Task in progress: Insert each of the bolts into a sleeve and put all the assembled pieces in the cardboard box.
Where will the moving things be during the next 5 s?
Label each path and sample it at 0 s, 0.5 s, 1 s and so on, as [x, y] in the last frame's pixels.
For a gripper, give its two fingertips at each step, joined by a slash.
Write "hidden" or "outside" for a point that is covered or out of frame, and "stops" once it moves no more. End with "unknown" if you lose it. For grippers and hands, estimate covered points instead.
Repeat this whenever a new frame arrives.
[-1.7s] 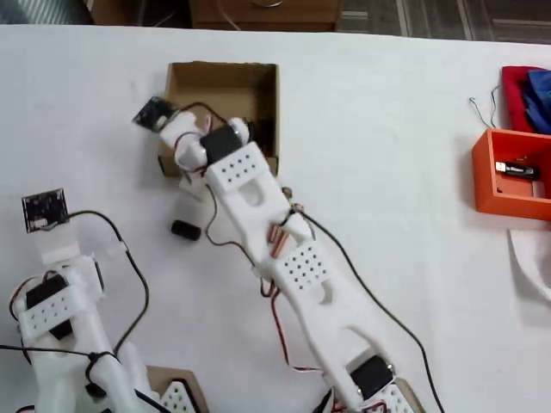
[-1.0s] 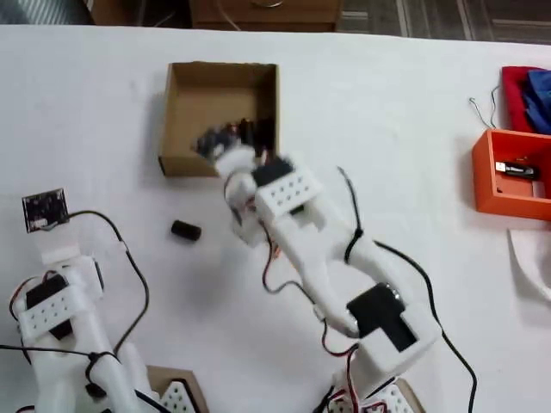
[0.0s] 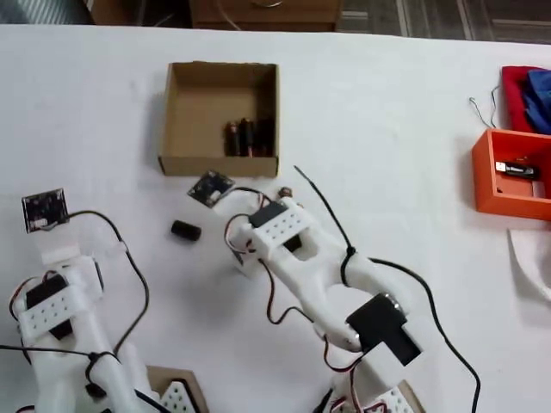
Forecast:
copper bolt: [279, 215] [279, 215] [279, 215] [279, 215] [279, 215] [279, 215] [279, 215] [280, 215] [275, 213] [274, 208] [265, 180]
black sleeve: hidden hidden hidden [398, 188] [424, 209] [423, 211] [423, 211] [423, 211] [423, 211] [423, 211] [416, 208]
left gripper: [93, 277]/[83, 280] [93, 277]/[83, 280] [106, 260]/[94, 261] [164, 241]/[147, 238] [240, 220]/[220, 216] [275, 206]/[254, 203] [291, 206]/[270, 202] [291, 205]/[275, 201] [286, 205]/[275, 200] [285, 198]/[275, 194] [274, 167]/[262, 165]
right gripper: [248, 256]/[259, 246] [247, 255]/[258, 245] [313, 211]/[329, 204] [389, 195]/[407, 194] [414, 213]/[432, 217] [413, 214]/[430, 219] [413, 214]/[430, 219] [413, 214]/[430, 219] [413, 214]/[430, 219] [413, 214]/[430, 219] [406, 211]/[424, 216]

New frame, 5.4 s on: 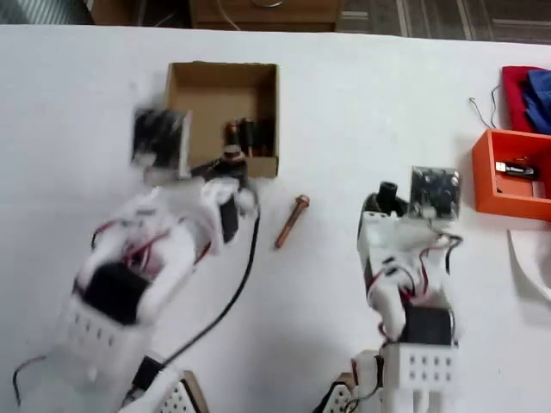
copper bolt: [237, 168] [232, 156] [294, 142] [320, 141] [320, 145] [319, 142] [317, 138] [315, 147] [311, 159] [307, 169] [311, 179]
black sleeve: [387, 194] [343, 180] hidden hidden hidden hidden hidden hidden hidden hidden hidden
left gripper: [241, 162]/[228, 160] [235, 136]/[216, 136] [305, 122]/[286, 120] [332, 124]/[315, 120] [333, 129]/[316, 124] [332, 126]/[314, 121] [329, 120]/[311, 115] [325, 130]/[308, 126] [321, 145]/[303, 141] [316, 158]/[298, 153] [300, 138]/[269, 133]
right gripper: [375, 197]/[398, 200] [332, 184]/[353, 182] [311, 183]/[332, 180] [302, 183]/[324, 180] stops

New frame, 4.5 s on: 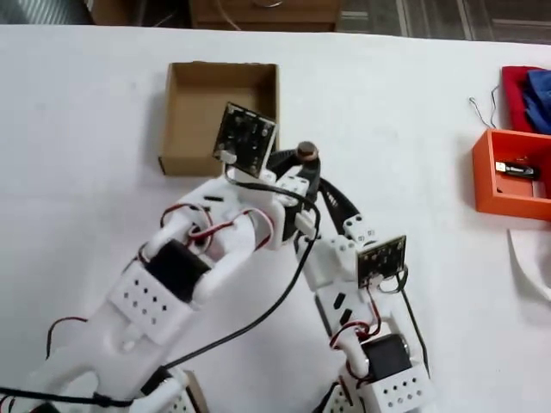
copper bolt: [307, 169] [311, 179] [313, 186] [297, 132] [274, 92] [238, 93] [217, 114] [218, 123] [216, 126] [215, 129] [214, 134]
black sleeve: hidden hidden [313, 186] [297, 127] [274, 84] [237, 85] [216, 108] [217, 117] [216, 120] [214, 123] [214, 128]
left gripper: [316, 158]/[298, 153] [300, 138]/[269, 133] [205, 100]/[181, 90] [135, 200]/[116, 200] [97, 267]/[82, 271] [104, 278]/[89, 282] [107, 279]/[92, 283] [112, 279]/[97, 281] stops
right gripper: [300, 184]/[322, 181] [301, 184]/[323, 181] [301, 184]/[324, 181] [287, 129]/[308, 128] [264, 89]/[283, 88] [229, 89]/[247, 88] [209, 111]/[226, 109] [209, 120]/[226, 118] [208, 122]/[224, 121] [206, 126]/[223, 124] [206, 131]/[222, 129]

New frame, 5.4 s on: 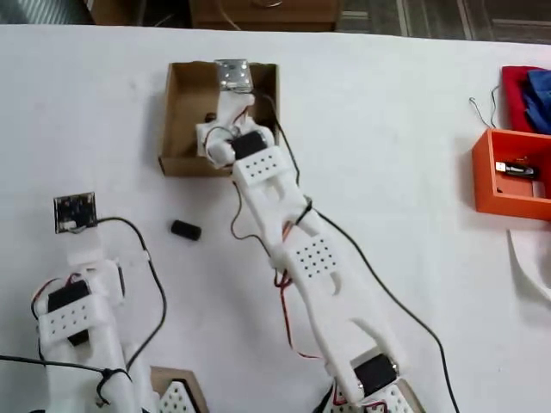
left gripper: [112, 279]/[97, 281] [112, 279]/[97, 281] [112, 279]/[97, 281] [112, 279]/[97, 281] [112, 279]/[97, 281] [112, 279]/[97, 281] [105, 281]/[91, 284] [77, 288]/[65, 297] stops
right gripper: [206, 131]/[222, 129] [202, 132]/[230, 130] [203, 126]/[231, 123] [205, 123]/[233, 121] [208, 121]/[234, 118] [212, 116]/[239, 114] [218, 114]/[246, 109] [205, 157]/[229, 141] [201, 228]/[217, 209] [185, 242]/[196, 221] [181, 242]/[188, 221]

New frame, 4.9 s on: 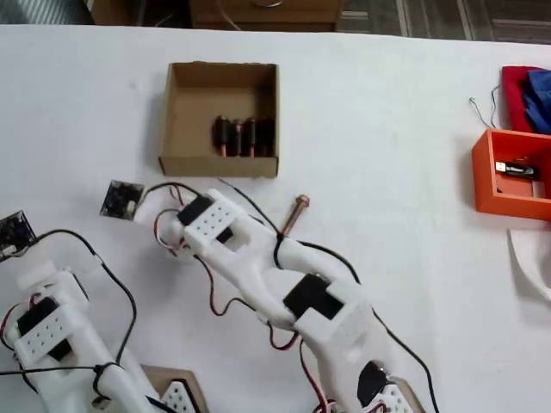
left gripper: [77, 289]/[65, 298] [77, 289]/[65, 298] [77, 289]/[65, 298] [77, 289]/[65, 298] [77, 289]/[65, 298] [77, 289]/[65, 298] [77, 289]/[65, 298] [77, 289]/[65, 298] [82, 283]/[69, 290] [141, 261]/[125, 262] [235, 232]/[214, 224]
right gripper: [181, 243]/[189, 220] [185, 235]/[192, 220] [208, 229]/[218, 216] [239, 264]/[249, 251] [238, 270]/[248, 258] [238, 271]/[248, 259] [237, 272]/[248, 259] [238, 265]/[248, 252] [267, 232]/[280, 221] [324, 212]/[340, 207] [387, 209]/[405, 211]

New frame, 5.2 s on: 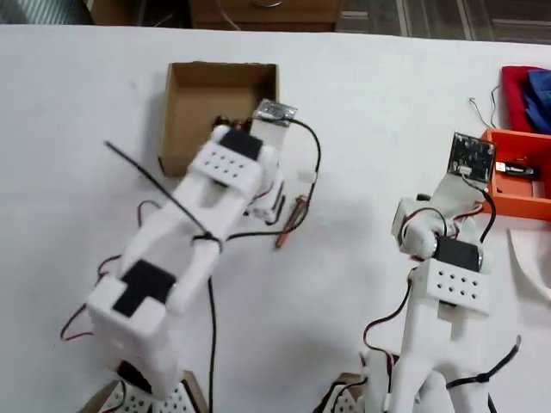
copper bolt: [292, 221] [292, 221] [296, 224] [296, 224] [297, 223] [292, 222] [284, 199] [248, 166] [221, 155] [257, 157] [307, 161]
black sleeve: [422, 205] [420, 207] [420, 207] [420, 207] [420, 207] [420, 207] [420, 208] [410, 208] [367, 192] [335, 191] [308, 194]
left gripper: [272, 220]/[250, 209] [297, 209]/[275, 203] [311, 219]/[291, 209] [310, 218]/[294, 209] [310, 217]/[297, 209] [305, 212]/[295, 205] [298, 184]/[288, 178] [254, 156]/[241, 152] [221, 140]/[204, 140] [261, 141]/[242, 138] [317, 145]/[298, 139]
right gripper: [412, 208]/[430, 213] [411, 211]/[429, 215] [411, 211]/[429, 215] [411, 211]/[429, 215] [411, 211]/[429, 215] [411, 211]/[429, 215] [410, 212]/[428, 216] [400, 211]/[419, 215] [355, 196]/[376, 196] [324, 194]/[345, 191] [298, 197]/[319, 190]

